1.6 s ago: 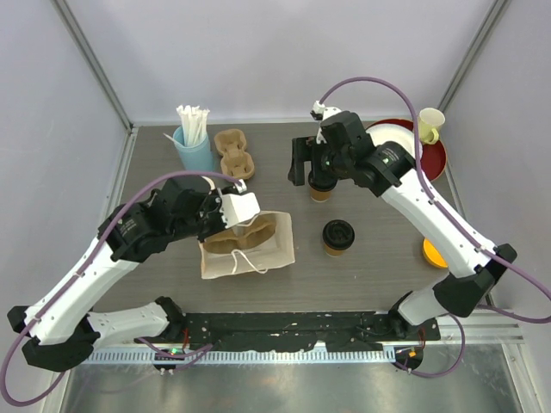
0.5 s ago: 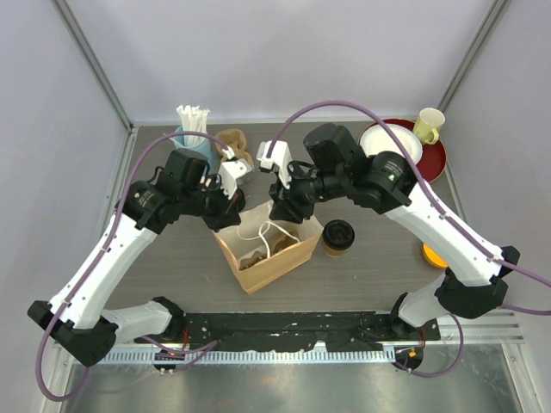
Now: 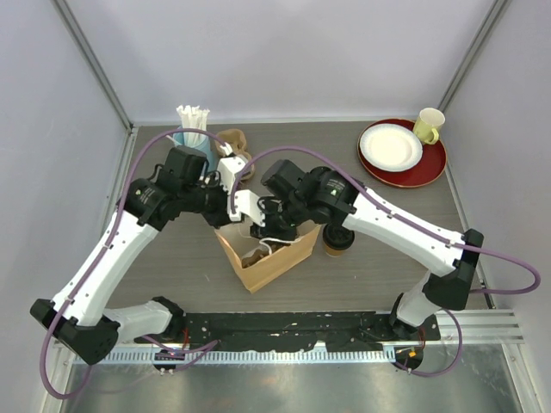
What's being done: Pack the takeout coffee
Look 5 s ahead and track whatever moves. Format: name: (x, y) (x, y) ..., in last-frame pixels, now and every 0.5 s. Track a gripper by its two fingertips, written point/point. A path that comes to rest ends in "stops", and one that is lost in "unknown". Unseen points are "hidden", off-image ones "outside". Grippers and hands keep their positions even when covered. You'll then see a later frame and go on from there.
brown paper bag: (268, 246) (269, 246) (269, 246) (264, 247) (258, 245) (262, 239) (269, 236) (269, 236) (268, 238) (268, 234) (258, 232)
cardboard cup carrier: (269, 254) (273, 257) (274, 261) (271, 262) (258, 259) (264, 249) (275, 242) (271, 243) (269, 247) (256, 226) (251, 219)
robot's left gripper: (241, 217)/(241, 217) (244, 216)/(244, 216) (245, 216)/(245, 216) (242, 210)/(242, 210) (235, 204)/(236, 204) (234, 198)/(234, 198) (236, 197)/(236, 197) (244, 198)/(244, 199) (243, 205)/(243, 205) (236, 202)/(237, 202) (233, 208)/(233, 208)
robot's right gripper: (267, 242)/(267, 231) (276, 262)/(273, 241) (274, 258)/(273, 251) (269, 263)/(269, 263) (262, 267)/(262, 267) (266, 261)/(270, 245) (273, 263)/(282, 236) (264, 257)/(274, 228) (256, 248)/(268, 219) (253, 229)/(270, 203) (279, 237)/(296, 218)

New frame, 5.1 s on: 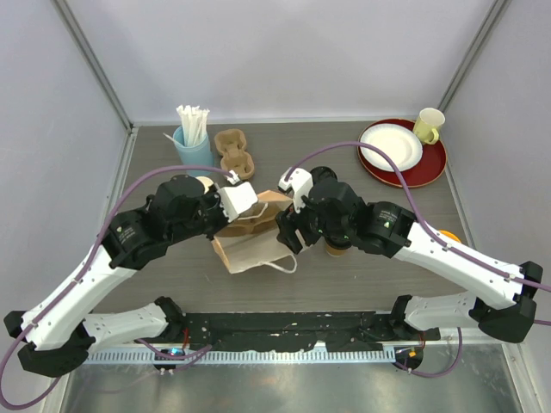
brown paper bag: (256, 232) (267, 239) (278, 245) (281, 242) (278, 236) (275, 230) (274, 229) (279, 236) (277, 243) (268, 246) (263, 247)
cardboard cup carrier: (251, 219) (267, 238) (283, 256) (287, 254) (285, 248) (282, 241) (282, 242) (287, 250) (284, 244) (271, 223) (261, 202)
robot's left gripper: (234, 210)/(235, 210) (236, 217)/(236, 217) (246, 216)/(246, 216) (248, 217)/(248, 217) (243, 217)/(243, 218) (245, 201)/(245, 201) (250, 200)/(250, 200) (246, 194)/(250, 202) (227, 177)/(241, 195) (222, 191)/(233, 208) (227, 201)/(233, 227)
robot's right gripper: (279, 236)/(296, 218) (261, 236)/(272, 213) (269, 267)/(267, 238) (268, 276)/(264, 248) (258, 260)/(258, 259) (258, 245)/(258, 244) (259, 246)/(259, 245) (259, 246)/(259, 245) (254, 247)/(254, 246) (247, 211)/(247, 210) (250, 188)/(250, 188)

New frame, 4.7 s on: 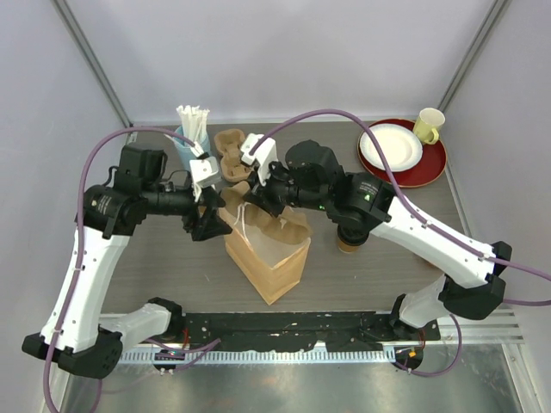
cardboard cup carrier: (265, 213) (257, 191) (250, 168) (249, 178) (248, 182) (248, 183) (247, 189) (248, 197) (249, 205) (263, 219) (257, 209)
robot's left gripper: (226, 205)/(233, 229) (220, 195)/(227, 228) (207, 166)/(227, 197) (187, 132)/(211, 140) (217, 146)/(218, 146) (216, 156)/(217, 157) (219, 160)/(220, 160) (222, 167)/(223, 167) (224, 173)/(225, 173) (210, 157)/(229, 176) (217, 181)/(223, 212)
robot's right gripper: (246, 195)/(246, 194) (247, 171)/(248, 171) (257, 129)/(257, 129) (247, 145)/(247, 145) (245, 144)/(245, 144) (261, 146)/(278, 122) (249, 219)/(247, 186) (249, 221)/(242, 187) (246, 208)/(246, 206) (264, 220)/(264, 218) (260, 207)/(260, 205)

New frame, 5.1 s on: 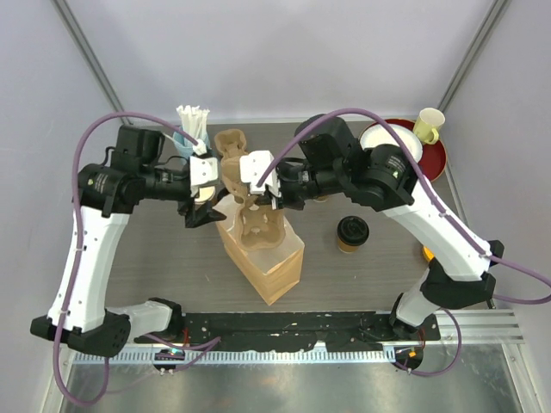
brown paper bag: (259, 248) (258, 252) (256, 257) (255, 263) (253, 270) (251, 277) (253, 278) (253, 280) (256, 280) (258, 277) (260, 275)
cardboard cup carrier: (252, 203) (250, 213) (249, 222) (249, 234) (251, 246) (252, 259) (255, 270) (257, 276) stops
robot's left gripper: (224, 182)/(227, 217) (239, 214)/(236, 236) (229, 231)/(229, 231) (222, 237)/(222, 237) (221, 220)/(218, 244) (208, 203)/(222, 225) (220, 213)/(228, 228) (216, 229)/(222, 239) (223, 240)/(224, 240) (235, 229)/(235, 229) (239, 225)/(239, 225)
robot's right gripper: (256, 200)/(256, 198) (272, 177)/(273, 175) (257, 197)/(257, 195) (254, 240)/(254, 238) (255, 260)/(254, 259) (253, 257)/(252, 255) (252, 260)/(252, 259) (252, 273)/(251, 271) stops

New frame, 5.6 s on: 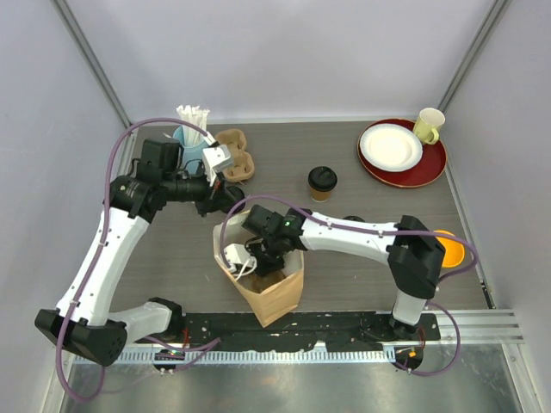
brown paper bag: (259, 266) (260, 261) (252, 265) (253, 273) (253, 270) (252, 267) (252, 265) (254, 268) (254, 261) (246, 225) (247, 224)
cardboard cup carrier: (263, 275) (263, 272) (257, 272) (258, 278) (257, 276) (255, 273) (254, 272) (256, 274) (256, 266) (246, 236) (247, 237)
robot's left gripper: (236, 202)/(236, 202) (235, 214)/(235, 214) (232, 207)/(233, 208) (226, 204)/(234, 215) (223, 199)/(233, 210) (223, 198)/(232, 209) (224, 198)/(233, 210) (228, 211)/(234, 223) (234, 224)/(234, 224) (208, 200)/(208, 200) (208, 199)/(209, 199)
robot's right gripper: (262, 273)/(262, 271) (267, 273)/(261, 259) (259, 276)/(247, 247) (256, 265)/(243, 235) (247, 252)/(235, 220) (245, 253)/(234, 220) (245, 209)/(255, 170) (262, 225)/(283, 209) (292, 192)/(320, 188) (327, 167)/(354, 173) (325, 167)/(351, 169)

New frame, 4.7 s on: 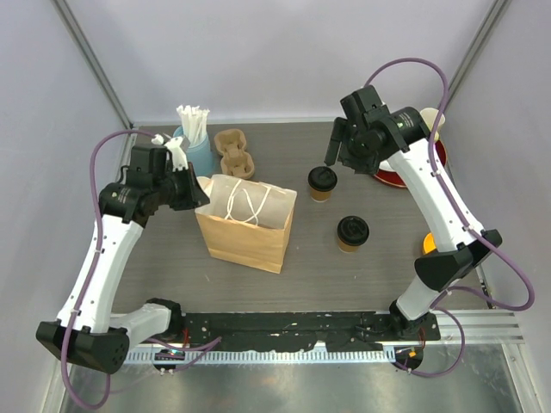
brown paper bag: (245, 224) (249, 225) (254, 228) (260, 230) (256, 235) (254, 235) (257, 232) stops
cardboard cup carrier: (245, 237) (248, 237) (258, 239) (266, 239) stops
coffee cup with black lid: (322, 184) (322, 184) (322, 184) (322, 184) (322, 184) (322, 184) (322, 184) (321, 183) (319, 167) (316, 150) (308, 134)
robot's left gripper: (208, 199)/(208, 199) (210, 200)/(211, 200) (220, 203)/(220, 203) (227, 201)/(227, 201) (230, 201)/(230, 201) (230, 196)/(231, 196) stops
robot's right gripper: (330, 164)/(356, 171) (325, 170)/(349, 164) (329, 204)/(345, 191) (319, 162)/(334, 159) (326, 169)/(342, 164) (324, 169)/(339, 164) (323, 174)/(334, 170) (324, 173)/(333, 170) (327, 172)/(332, 169) (329, 172)/(330, 172) (328, 125)/(329, 125)

